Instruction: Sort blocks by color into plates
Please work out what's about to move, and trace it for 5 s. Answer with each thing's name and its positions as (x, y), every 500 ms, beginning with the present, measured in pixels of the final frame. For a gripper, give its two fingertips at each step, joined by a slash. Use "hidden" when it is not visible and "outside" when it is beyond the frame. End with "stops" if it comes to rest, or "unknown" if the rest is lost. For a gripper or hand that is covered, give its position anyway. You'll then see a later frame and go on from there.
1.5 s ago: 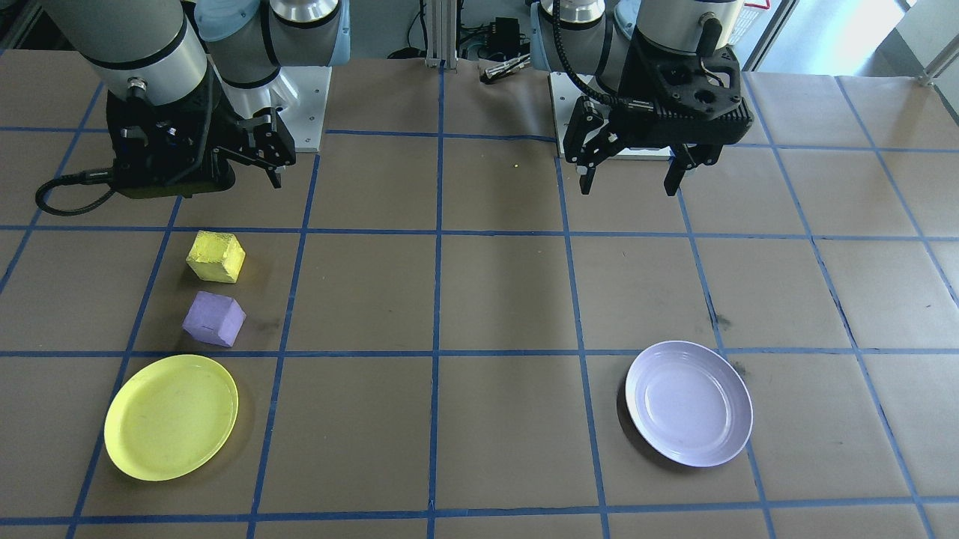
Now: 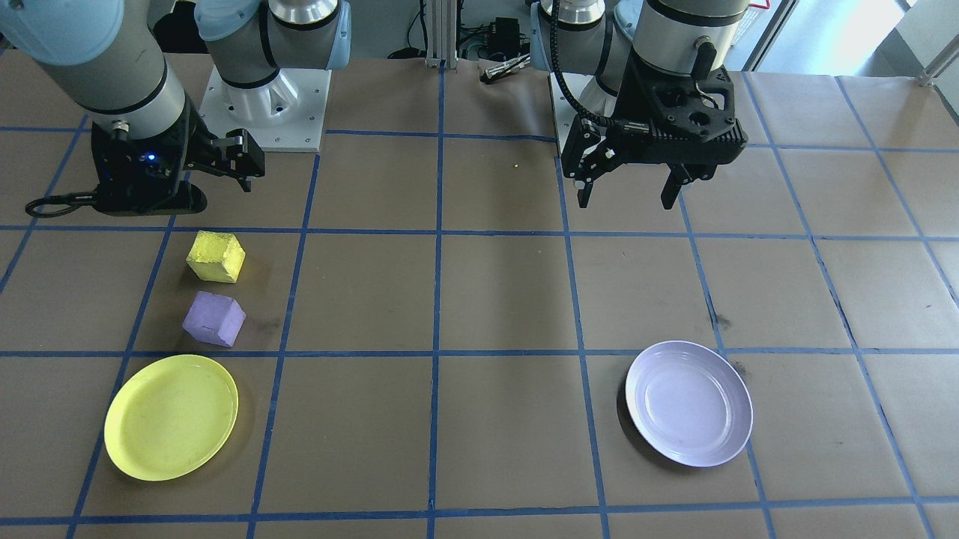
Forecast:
yellow block: (216, 256) (216, 258) (217, 260) (211, 262) (199, 265) (186, 311) (174, 367) (168, 392) (166, 396) stops
robot's right gripper: (245, 184)/(168, 188) (220, 212)/(156, 208) (242, 237)/(191, 230) (234, 250)/(214, 247) (219, 253)/(197, 250) (185, 269)/(155, 265) (177, 337)/(143, 334) (203, 386)/(139, 384) (194, 383)/(131, 380) (214, 356)/(153, 350) (230, 330)/(197, 326)

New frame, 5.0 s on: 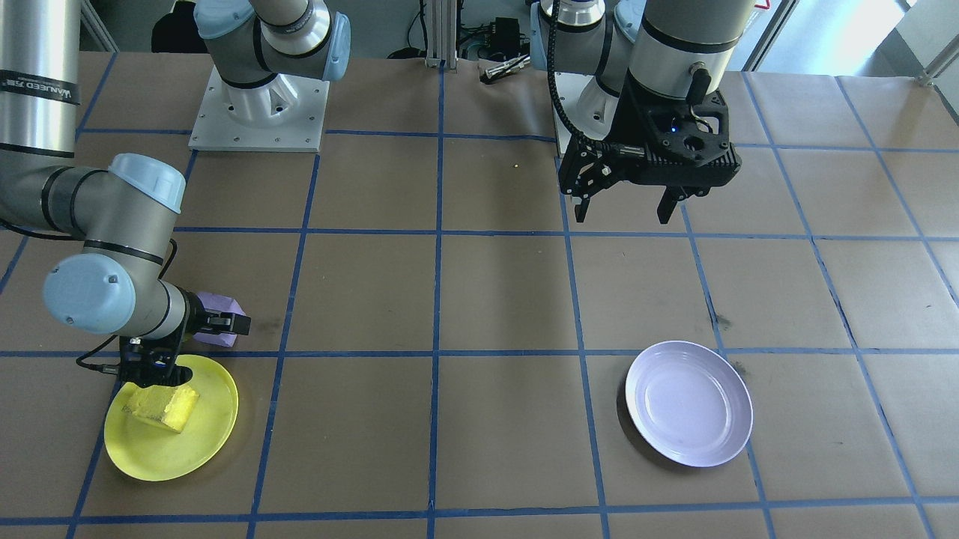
purple block: (214, 319) (296, 303) (378, 287) (456, 273) (473, 281) (491, 289) (498, 292) (498, 292) (498, 292) (497, 297) (496, 304)
robot's left gripper: (660, 217)/(583, 216) (660, 217)/(583, 216) (660, 217)/(583, 216) (661, 217)/(584, 216) (660, 221)/(583, 220) (666, 230)/(589, 229) (623, 245)/(556, 251) (557, 251)/(496, 256) (541, 267)/(485, 268) (522, 289)/(469, 289) (517, 293)/(472, 293)
robot's right gripper: (231, 328)/(200, 325) (236, 319)/(208, 316) (329, 294)/(301, 293) (479, 270)/(443, 273) (526, 280)/(475, 286) (498, 292)/(443, 296) (370, 291)/(307, 284) (256, 223)/(183, 204) (252, 181)/(177, 164) (271, 183)/(195, 175) (279, 171)/(201, 173)

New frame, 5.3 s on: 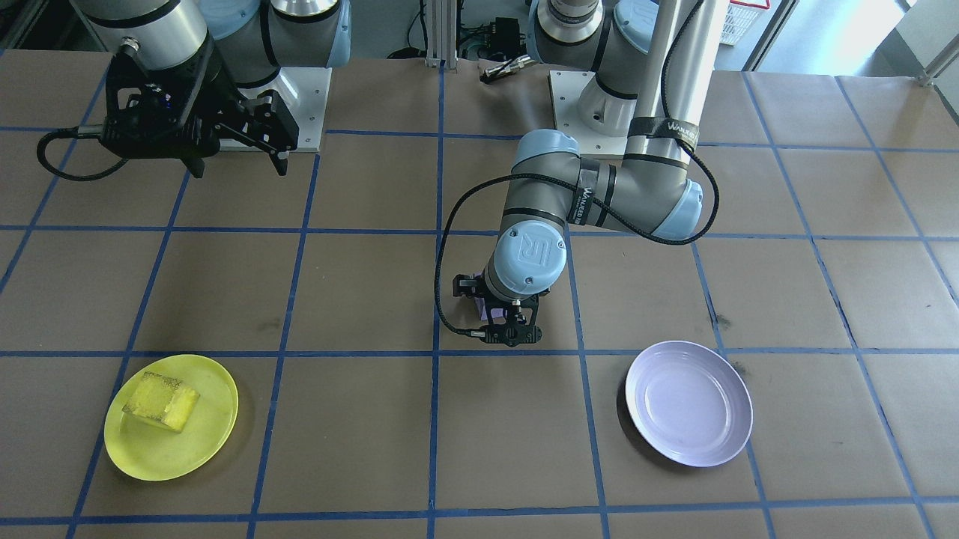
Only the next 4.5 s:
purple block: (496, 307) (522, 310) (559, 324) (625, 364) (691, 403) (700, 413) stops
robot's left gripper: (494, 294)/(494, 294) (503, 292)/(503, 292) (563, 316)/(563, 316) (681, 360)/(681, 360) (739, 405)/(680, 391) (741, 407)/(680, 392) (765, 371)/(696, 357) (739, 275)/(663, 273) (689, 218)/(613, 219) (692, 196)/(614, 198)

